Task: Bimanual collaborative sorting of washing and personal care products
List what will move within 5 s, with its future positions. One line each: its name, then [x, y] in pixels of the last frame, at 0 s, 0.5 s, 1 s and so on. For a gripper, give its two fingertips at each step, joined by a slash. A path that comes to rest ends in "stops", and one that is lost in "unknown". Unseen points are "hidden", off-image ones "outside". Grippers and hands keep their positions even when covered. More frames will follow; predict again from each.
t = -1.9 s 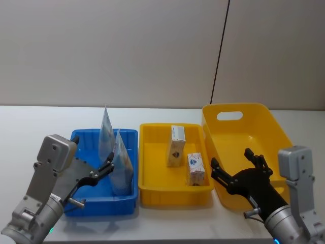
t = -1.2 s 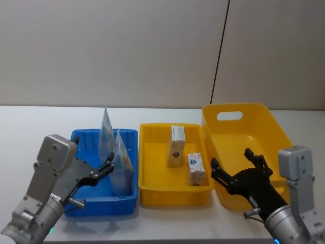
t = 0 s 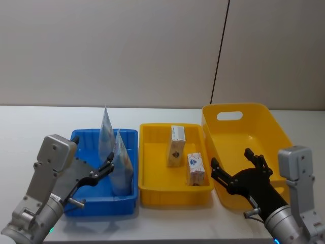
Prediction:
robot's left gripper: [79, 138]/[111, 155] [79, 138]/[111, 155] [79, 138]/[111, 155] [79, 138]/[111, 155] [80, 146]/[113, 161] [89, 159]/[120, 171] [98, 157]/[128, 168] [108, 154]/[136, 165] [109, 153]/[137, 162] [110, 152]/[136, 160] [115, 153]/[132, 158]

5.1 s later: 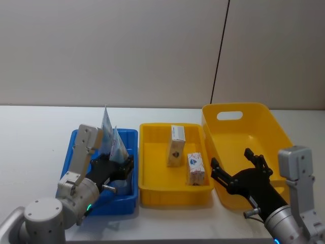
light blue and white refill pouch: [120, 164] [117, 161] [111, 153] [114, 146] [128, 141] [146, 139] [154, 142] stops
robot's left gripper: [115, 153]/[131, 158] [114, 152]/[127, 156] [105, 142]/[116, 145] [110, 138]/[120, 141] [124, 129]/[133, 132] [147, 128]/[156, 133] [155, 132]/[164, 137] [158, 133]/[166, 138] stops
robot's right gripper: [213, 159]/[246, 149] [213, 159]/[246, 149] [213, 159]/[246, 149] [213, 159]/[246, 149] [213, 159]/[246, 149] [213, 159]/[246, 149] [206, 163]/[237, 153] [186, 171]/[215, 159] [166, 170]/[194, 157] [143, 168]/[170, 153] [135, 165]/[155, 153]

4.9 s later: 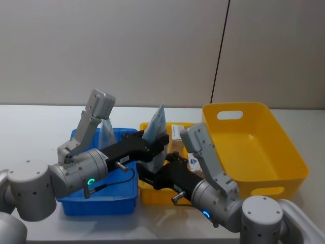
light blue and white refill pouch: [155, 143] [155, 142] [156, 142] [182, 128] [216, 111] [258, 95] [283, 102] [272, 126] [248, 149] [231, 165] [228, 169]
robot's left gripper: [159, 133]/[167, 138] [159, 133]/[167, 138] [157, 131]/[171, 140] [152, 129]/[175, 143] stops
robot's right gripper: [135, 166]/[158, 152] [135, 163]/[149, 154] [141, 158]/[151, 152] [164, 146]/[171, 143] [198, 127]/[205, 125] [249, 100]/[256, 99] [273, 111]/[280, 111] [263, 134]/[270, 134] [250, 144]/[269, 142] [243, 147]/[273, 145] [242, 133]/[272, 131]

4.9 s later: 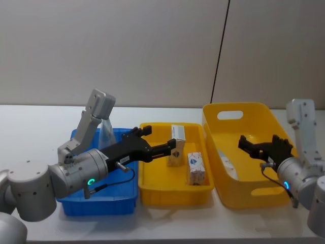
robot's left gripper: [152, 129]/[175, 143] [137, 133]/[162, 148] [113, 137]/[140, 153] [90, 138]/[121, 155] [79, 138]/[112, 155] stops
robot's right gripper: [242, 137]/[273, 136] [241, 121]/[272, 120] [233, 132]/[265, 128] [219, 151]/[251, 142] [213, 159]/[245, 149] [213, 159]/[245, 149] [207, 169]/[239, 159] [193, 181]/[223, 171] [186, 182]/[216, 172] [187, 177]/[217, 169] [178, 171]/[208, 163]

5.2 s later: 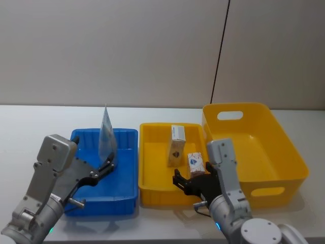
pink and white soap box: [196, 169] [196, 169] [196, 169] [196, 169] [193, 169] [190, 161] [194, 126] [228, 95] [267, 101] [287, 126] [278, 147]
robot's right gripper: [176, 170]/[206, 163] [175, 168]/[205, 162] [177, 168]/[207, 162] [179, 169]/[204, 164] [186, 168]/[198, 166] [185, 161]/[196, 159] [185, 126]/[197, 125] [222, 85]/[234, 86] [268, 88]/[281, 90] [284, 116]/[296, 118] [273, 140]/[285, 142]

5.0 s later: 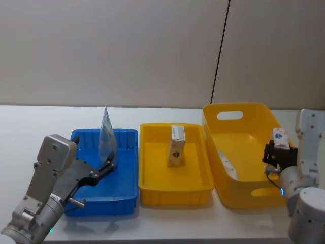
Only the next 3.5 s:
pink and white soap box: [278, 147] [272, 171] [271, 179] stops
robot's right gripper: [273, 140]/[285, 142] [262, 148]/[282, 149] [255, 148]/[287, 151] [256, 129]/[288, 133] [259, 109]/[292, 114] [249, 118]/[282, 119] [227, 140]/[261, 135] [213, 159]/[245, 149]

